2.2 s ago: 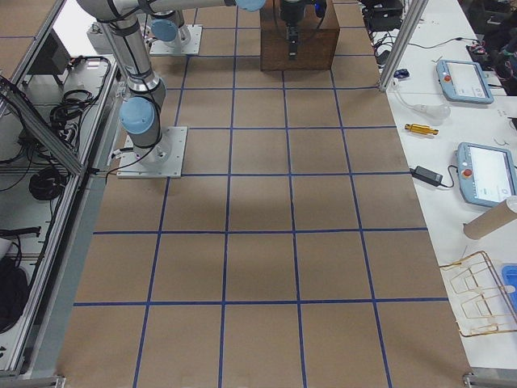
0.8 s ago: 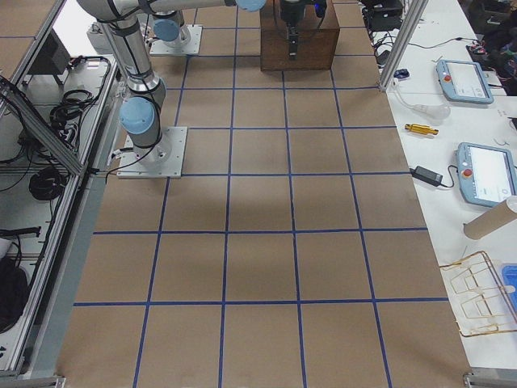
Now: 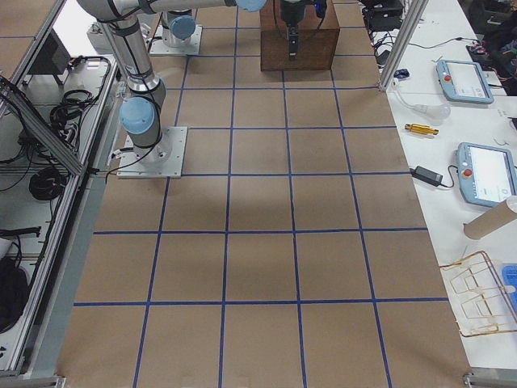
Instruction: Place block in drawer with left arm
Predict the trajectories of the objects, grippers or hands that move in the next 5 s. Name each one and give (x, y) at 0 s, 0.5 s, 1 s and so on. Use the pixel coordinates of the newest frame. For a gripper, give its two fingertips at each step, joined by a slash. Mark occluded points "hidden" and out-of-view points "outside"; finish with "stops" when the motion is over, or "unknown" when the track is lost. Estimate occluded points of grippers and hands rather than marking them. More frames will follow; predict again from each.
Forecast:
robot's left gripper: outside (258, 3)/(259, 5) (258, 13)/(258, 15) (256, 19)/(258, 21) (257, 21)/(259, 23) (257, 24)/(260, 26) (258, 25)/(261, 27) (259, 25)/(262, 27) (260, 25)/(262, 27) (260, 23)/(262, 26) (261, 20)/(263, 23)

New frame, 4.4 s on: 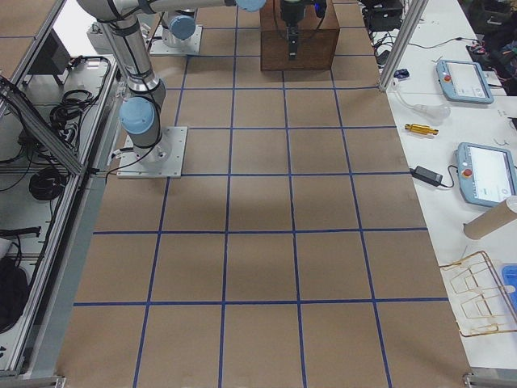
robot's left gripper: (260, 24)/(262, 26) (261, 20)/(262, 23) (260, 19)/(262, 21) (259, 16)/(261, 19) (258, 14)/(260, 17) (257, 12)/(259, 15) (257, 11)/(259, 14) (257, 10)/(259, 13) (258, 6)/(260, 9) outside outside

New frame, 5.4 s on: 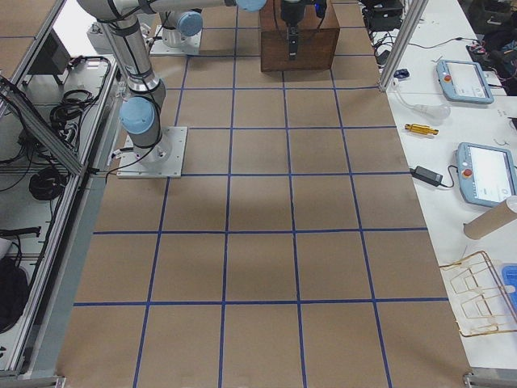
robot's left gripper: outside (276, 4)/(264, 3) (276, 11)/(264, 9) (276, 15)/(264, 13) (276, 18)/(263, 15) stops

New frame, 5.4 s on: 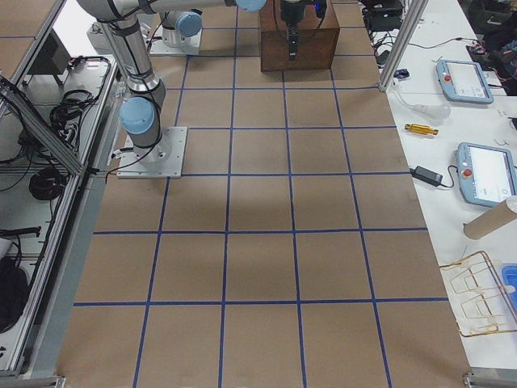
robot's left gripper: (275, 8)/(267, 7) outside outside (268, 9)/(260, 7) (268, 14)/(259, 12) (267, 17)/(258, 15) (266, 19)/(257, 16) (268, 19)/(256, 16) (270, 15)/(257, 12) (272, 2)/outside outside

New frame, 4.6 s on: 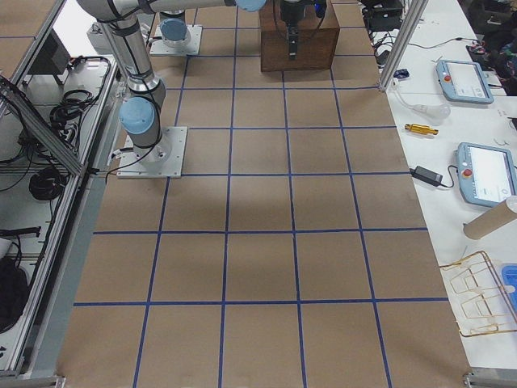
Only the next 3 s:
robot's left gripper: (272, 1)/outside outside/(256, 0) outside/(259, 3) outside outside outside outside

